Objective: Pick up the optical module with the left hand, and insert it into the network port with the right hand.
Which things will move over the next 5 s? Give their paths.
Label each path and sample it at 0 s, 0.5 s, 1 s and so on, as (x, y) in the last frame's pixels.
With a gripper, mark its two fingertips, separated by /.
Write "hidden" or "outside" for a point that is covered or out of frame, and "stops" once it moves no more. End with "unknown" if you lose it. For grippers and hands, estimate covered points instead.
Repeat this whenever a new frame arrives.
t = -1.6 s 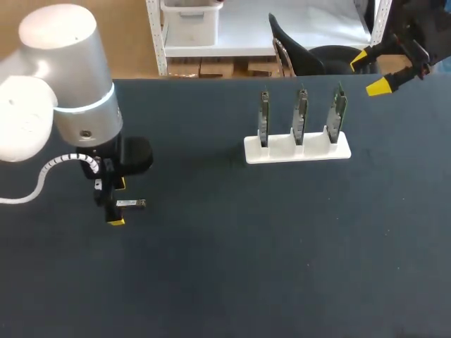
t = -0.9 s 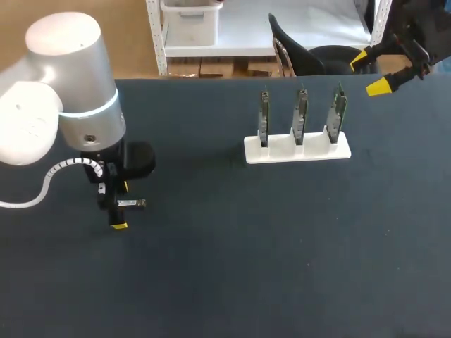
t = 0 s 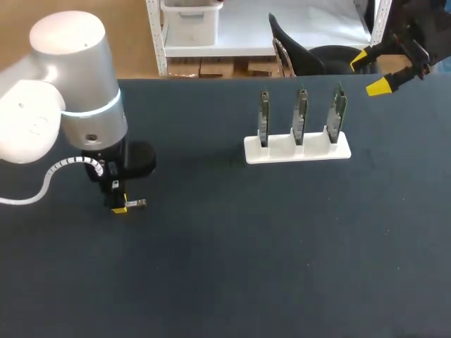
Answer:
small silver optical module: (131, 204) (143, 146) (156, 89) (229, 48) (298, 15) (321, 29) (340, 42) (347, 52) (349, 56) (348, 58) (349, 62)
robot's left gripper: (122, 205)/(122, 210) (129, 167)/(130, 172) (149, 94)/(151, 98) (215, 26)/(217, 30) (292, 25)/(294, 29) (328, 41)/(330, 45) (341, 53)/(342, 57) (347, 61)/(348, 65) (347, 65)/(348, 69) (345, 67)/(347, 70) (348, 72)/(349, 76)

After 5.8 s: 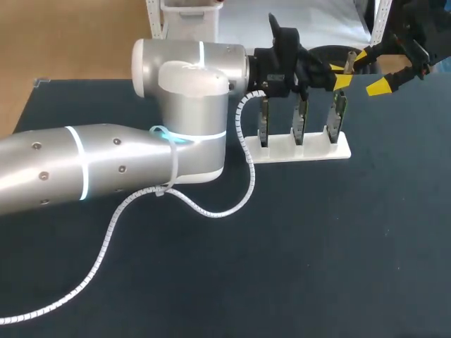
robot's left gripper: (346, 75)/(348, 79) (346, 75)/(348, 78) (348, 75)/(349, 78) (348, 74)/(350, 78) (348, 74)/(350, 78) (348, 74)/(350, 78) (348, 74)/(350, 78) (348, 74)/(350, 78) (347, 72)/(351, 80) (339, 68)/(350, 94) (327, 77)/(336, 103)
robot's right gripper: (366, 90)/(352, 68) (366, 90)/(352, 68) (367, 90)/(353, 68) (373, 69)/(359, 43) (362, 69)/(351, 42) (355, 70)/(343, 46) (354, 69)/(343, 45) (351, 62)/(346, 50) (348, 58)/(346, 54) (345, 56)/(344, 52) (344, 55)/(343, 51)

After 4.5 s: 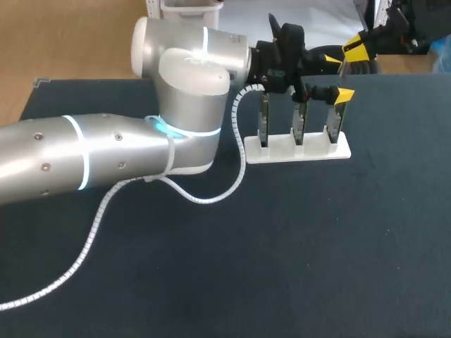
small silver optical module: (345, 63) (344, 63) (344, 63) (344, 64) (346, 67) (346, 76) (344, 82) (343, 83) (343, 83) (343, 84) (344, 79)
robot's left gripper: (339, 68)/(350, 94) (327, 77)/(336, 103) (329, 82)/(336, 109) stops
robot's right gripper: (345, 56)/(344, 52) (344, 55)/(343, 51) (343, 55)/(342, 51) (344, 56)/(342, 52) (345, 59)/(343, 55) (345, 67)/(344, 63) (344, 75)/(342, 71) (344, 76)/(342, 72) (343, 74)/(341, 70) (343, 75)/(341, 71) (344, 68)/(342, 64)

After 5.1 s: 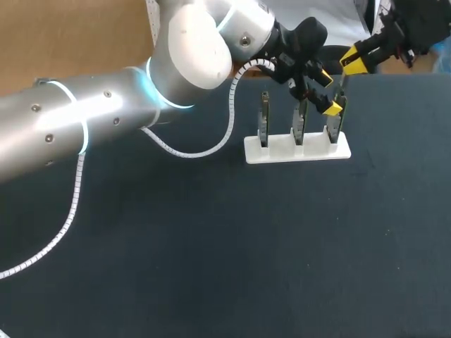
small silver optical module: (345, 78) (344, 82) (343, 84) (342, 85) (340, 90) stops
robot's right gripper: (344, 69)/(342, 65) (344, 73)/(342, 68) (344, 77)/(342, 72) (344, 78)/(342, 73) (342, 83)/(340, 79) (340, 86)/(338, 81) (341, 87)/(339, 83) (351, 85)/(341, 63) (356, 73)/(346, 52) (347, 69)/(347, 68) (344, 73)/(344, 73)

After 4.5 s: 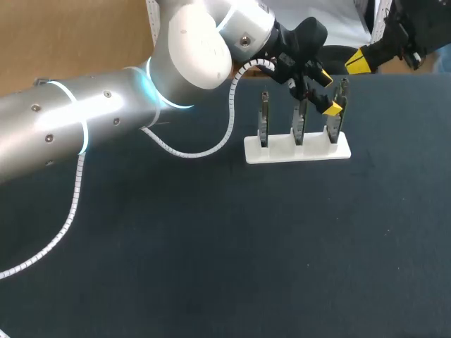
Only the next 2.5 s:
small silver optical module: (342, 91) (341, 92) (339, 94) (338, 95) stops
robot's right gripper: (347, 69)/(347, 68) (344, 73)/(344, 73) (341, 79)/(341, 78) (339, 84)/(339, 84) (339, 87)/(339, 87) (339, 88)/(339, 88)

